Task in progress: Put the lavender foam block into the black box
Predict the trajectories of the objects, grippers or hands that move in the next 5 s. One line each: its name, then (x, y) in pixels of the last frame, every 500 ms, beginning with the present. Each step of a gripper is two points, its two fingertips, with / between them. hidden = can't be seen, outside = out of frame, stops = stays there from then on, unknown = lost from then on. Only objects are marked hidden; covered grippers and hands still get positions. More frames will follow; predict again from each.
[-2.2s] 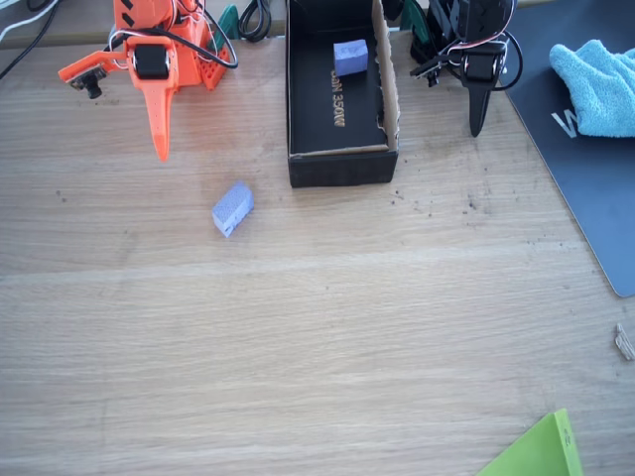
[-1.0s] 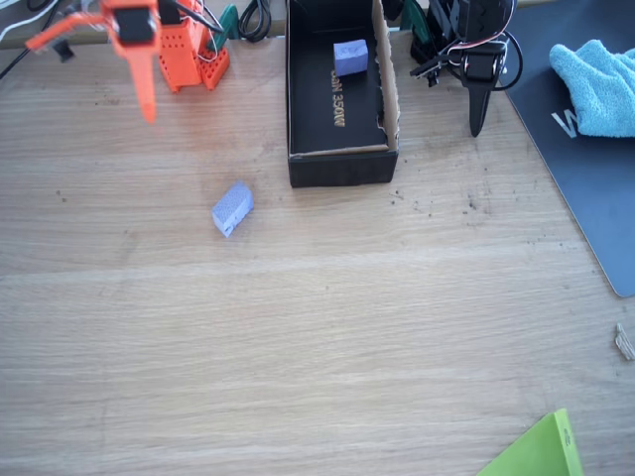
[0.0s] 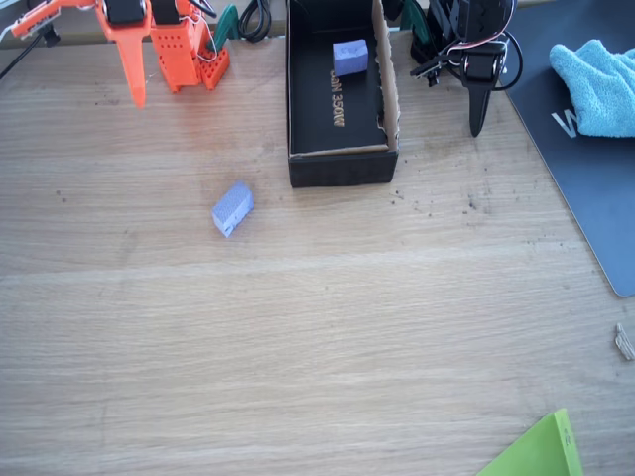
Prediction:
left gripper: (140, 103)/(140, 107) (171, 110)/(173, 112) (211, 117)/(217, 118) (214, 121)/(220, 122) (209, 132)/(220, 136) (203, 146)/(220, 153) (210, 147)/(245, 158) (211, 158)/(245, 177) (212, 172)/(245, 197) (215, 186)/(248, 213) (223, 193)/(258, 220)

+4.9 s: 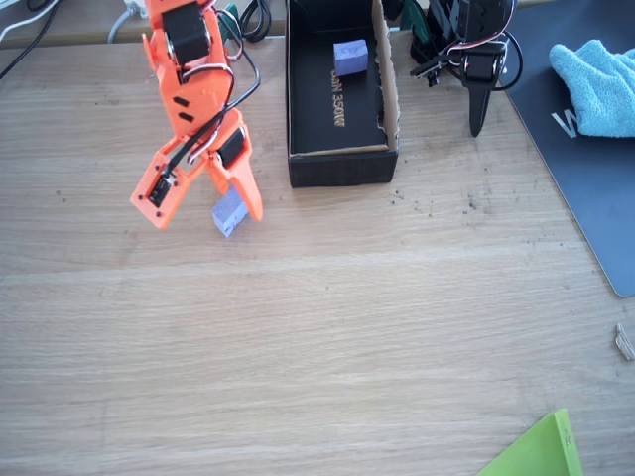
lavender foam block: (232, 209) (232, 209) (232, 209) (232, 209) (232, 209) (230, 198) (225, 180) (240, 108) (331, 73) (342, 64) (349, 59)
left gripper: (223, 194)/(259, 220) (220, 189)/(253, 218) (219, 177)/(250, 204) (218, 187)/(248, 214) (216, 202)/(245, 230) (213, 197)/(237, 223) (208, 180)/(225, 202) (220, 109)/(244, 128) (317, 82)/(343, 84) (330, 75)/(356, 75) (335, 61)/(358, 61)

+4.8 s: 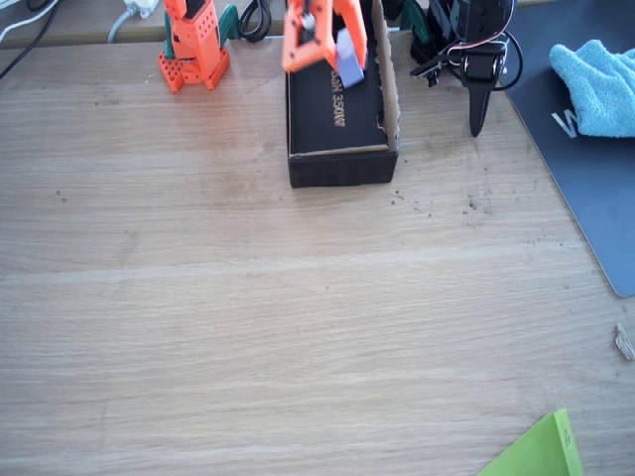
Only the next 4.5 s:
lavender foam block: (348, 59) (350, 59) (352, 60) (353, 66) (341, 71) (324, 70) stops
left gripper: (337, 70)/(364, 69) (332, 47)/(350, 48) (326, 23)/(335, 26) (295, 36)/(304, 32) (217, 67)/(225, 61) (156, 107)/(158, 111) (166, 149)/(167, 153) (168, 150)/(169, 155) (170, 144)/(171, 149) (173, 144)/(174, 149)

